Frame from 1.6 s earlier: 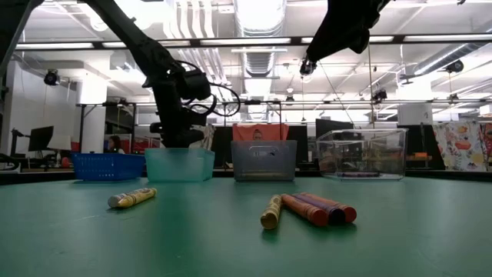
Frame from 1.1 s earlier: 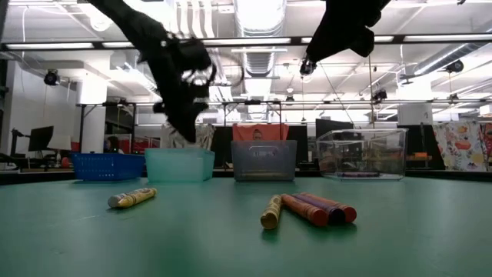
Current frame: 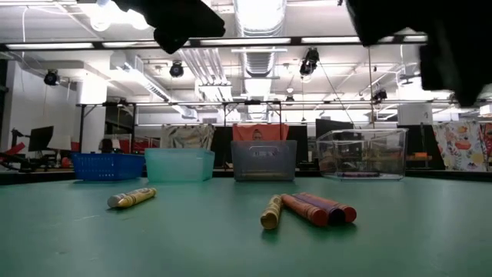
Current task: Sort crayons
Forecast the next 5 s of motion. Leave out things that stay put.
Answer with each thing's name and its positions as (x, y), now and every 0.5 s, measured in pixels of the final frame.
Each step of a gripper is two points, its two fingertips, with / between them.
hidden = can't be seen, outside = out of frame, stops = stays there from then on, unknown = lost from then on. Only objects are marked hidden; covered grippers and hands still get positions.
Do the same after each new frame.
orange crayon: hidden hidden hidden hidden hidden hidden (419, 52) (339, 13) (295, 2) (278, 10) (208, 59)
robot's left gripper: (222, 30)/(222, 25) (225, 23)/(225, 19) (225, 24)/(225, 19) (225, 24)/(225, 19) (225, 24)/(225, 19) (238, 19)/(238, 13) (272, 0)/outside outside outside outside (211, 78)/(211, 78)
robot's right gripper: (463, 81)/(462, 96) outside outside outside outside outside (430, 57)/(430, 57) (336, 18)/(336, 18) outside outside outside

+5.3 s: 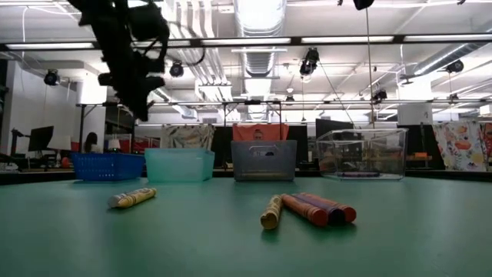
orange crayon: (141, 115) (122, 145) hidden hidden hidden hidden hidden hidden hidden hidden hidden
robot's left gripper: (145, 118)/(145, 118) (115, 148)/(115, 148) (118, 163)/(118, 163) (115, 165)/(116, 166) (113, 164)/(115, 166) (128, 136)/(133, 138) (172, 68)/(176, 65) (184, 11)/(186, 4) outside stops
robot's right gripper: outside outside outside outside outside outside outside/(299, 10) outside outside outside outside

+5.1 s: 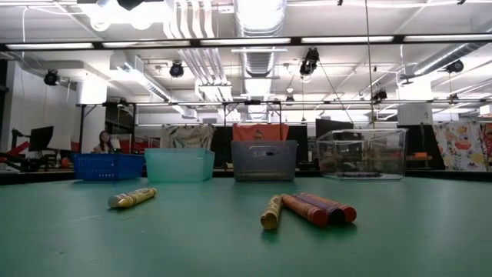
yellow crayon: hidden hidden hidden (340, 64) (280, 37) (242, 61) (228, 91) (243, 117) (258, 142) (265, 160) (266, 169)
robot's left gripper: outside outside outside outside outside (201, 36)/(203, 36) (178, 43)/(179, 41) (170, 42)/(172, 37) stops
robot's right gripper: outside outside (438, 124)/(438, 124) (343, 60)/(343, 60) (276, 41)/(276, 41) (240, 61)/(240, 61) (225, 94)/(225, 94) (261, 121)/(261, 121) (260, 139)/(260, 139) (264, 156)/(264, 155) (267, 161)/(267, 161)

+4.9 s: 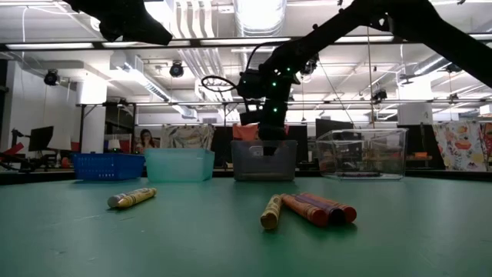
robot's left gripper: (167, 42)/(170, 39) (167, 42)/(170, 39) (167, 42)/(170, 39) (167, 43)/(169, 40) (167, 44)/(169, 40) (172, 49)/(172, 42) (163, 77)/(159, 69) (128, 117)/(114, 116) (127, 141)/(101, 144) (133, 137)/(97, 146) (145, 138)/(114, 145)
robot's right gripper: (266, 161)/(266, 160) (263, 159)/(263, 159) (264, 161)/(264, 161) (264, 163)/(264, 163) (264, 157)/(265, 155) (268, 97)/(268, 99) (309, 47)/(308, 51) (349, 54)/(345, 59) (342, 39)/(339, 46) (319, 33)/(315, 42) (318, 50)/(315, 59)

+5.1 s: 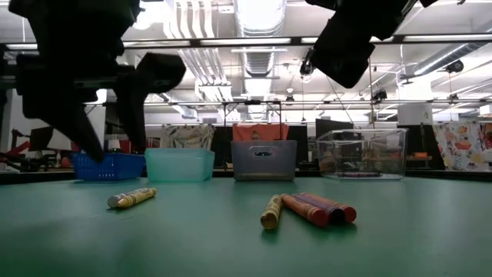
gray crayon: (127, 197) (127, 197) (127, 197) (127, 197) (124, 197) (122, 198) (121, 198) (120, 198) (120, 199) (115, 199) (133, 176)
yellow crayon: (137, 198) (137, 198) (137, 198) (137, 198) (136, 198) (134, 198) (135, 198) (136, 198) (138, 198) (176, 198) (206, 196)
robot's left gripper: (144, 145)/(111, 153) (141, 169)/(106, 176) (140, 177)/(106, 183) (135, 183)/(101, 189) (123, 186)/(91, 191) (124, 170)/(95, 173) (138, 176)/(112, 181) (139, 188)/(113, 194) (127, 198)/(104, 203) (104, 201)/(102, 201) (151, 121)/(151, 121)

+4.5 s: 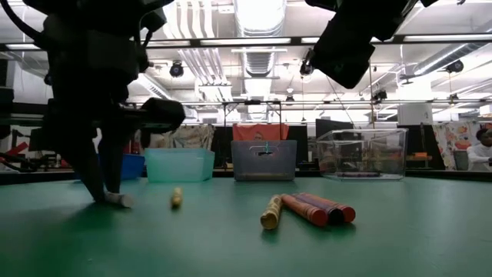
gray crayon: (115, 199) (133, 176) (152, 153) (168, 145) (178, 157) (179, 168) hidden hidden hidden hidden hidden
yellow crayon: (176, 198) (206, 196) (235, 195) (256, 194) (262, 194) stops
robot's left gripper: (104, 201)/(102, 201) (151, 121)/(151, 121) (175, 120)/(175, 120) (169, 147)/(169, 147) (176, 151)/(176, 151) (177, 153)/(177, 154) (183, 145)/(185, 146) (205, 90)/(206, 89) (195, 43)/(195, 37) (188, 18)/(187, 10) outside
robot's right gripper: (317, 53)/(314, 61) (319, 55)/(316, 63) (316, 58)/(313, 66) (317, 65)/(314, 72) (321, 70)/(318, 77) (321, 70)/(318, 77) (321, 70)/(318, 77) (316, 71)/(314, 78) (292, 64)/(292, 71) (273, 98)/(276, 103) (263, 142)/(269, 144)

